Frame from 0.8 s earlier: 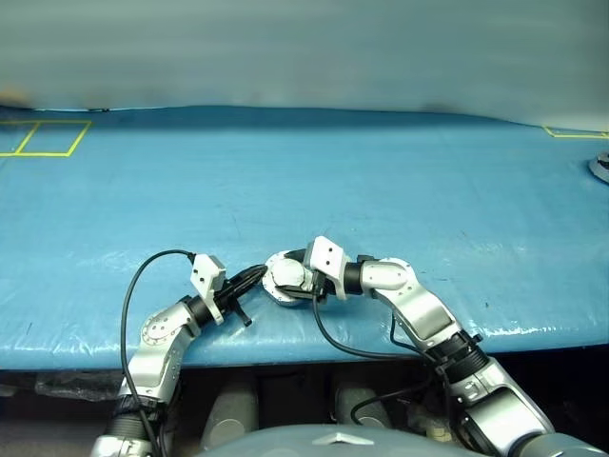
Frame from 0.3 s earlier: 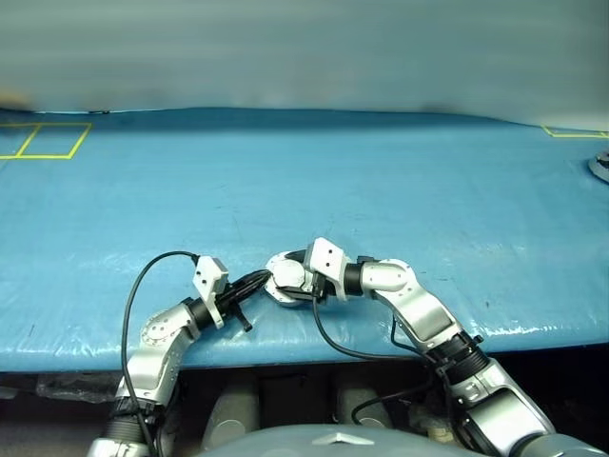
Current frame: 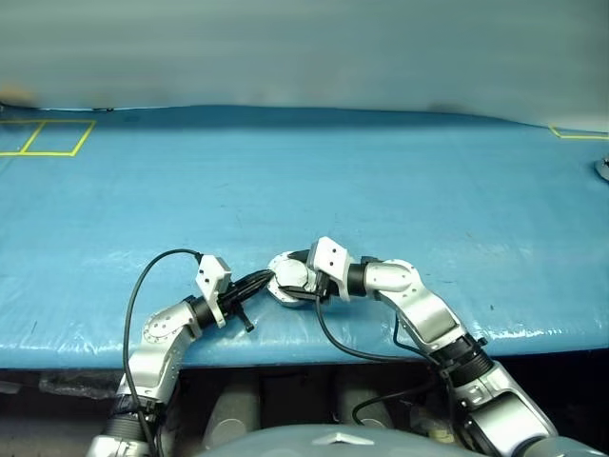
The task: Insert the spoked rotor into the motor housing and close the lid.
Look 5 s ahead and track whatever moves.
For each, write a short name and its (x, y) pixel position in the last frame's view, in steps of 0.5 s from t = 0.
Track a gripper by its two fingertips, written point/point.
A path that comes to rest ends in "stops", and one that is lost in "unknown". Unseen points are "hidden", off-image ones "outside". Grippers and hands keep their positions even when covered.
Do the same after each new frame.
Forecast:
round silver lid: (292, 275) (301, 280) (300, 280) (299, 279) (299, 264) (298, 214) (286, 224) (281, 235) (281, 238) (257, 250) (211, 209)
silver motor housing: (293, 281) (302, 287) (301, 286) (300, 283) (300, 267) (298, 218) (287, 228) (281, 238) (281, 241) (255, 252) (209, 211)
left gripper: (271, 270)/(275, 273) (278, 274)/(283, 276) (278, 274)/(282, 276) (277, 275)/(281, 278) (275, 263)/(280, 267) (267, 243)/(276, 247) (273, 236)/(281, 225) (282, 237)/(290, 223) (284, 239)/(292, 225) (258, 245)/(267, 237) (211, 205)/(215, 196)
right gripper: (279, 288)/(287, 256) (310, 266)/(330, 235) (316, 291)/(326, 284) (312, 293)/(320, 290) (310, 281)/(316, 284) (311, 233)/(315, 240) (290, 249)/(295, 255) (282, 260)/(288, 266) (282, 263)/(287, 270) (298, 248)/(312, 248) (307, 244)/(323, 241)

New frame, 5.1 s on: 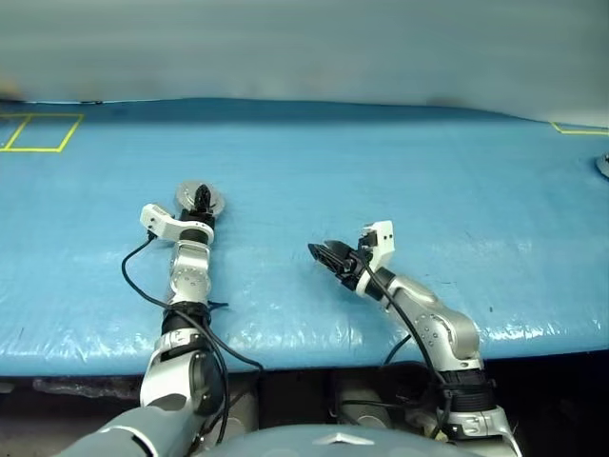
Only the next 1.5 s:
round silver lid: (201, 198) (181, 205) (189, 202) (190, 201)
silver motor housing: (199, 200) (183, 211) (190, 208) (192, 208)
left gripper: (201, 195)/(204, 185) (124, 238)/(137, 208) (226, 220)/(256, 238) (247, 241)/(272, 267)
right gripper: (308, 244)/(324, 241) (316, 244)/(333, 241) (342, 235)/(360, 224) (341, 257)/(365, 234)

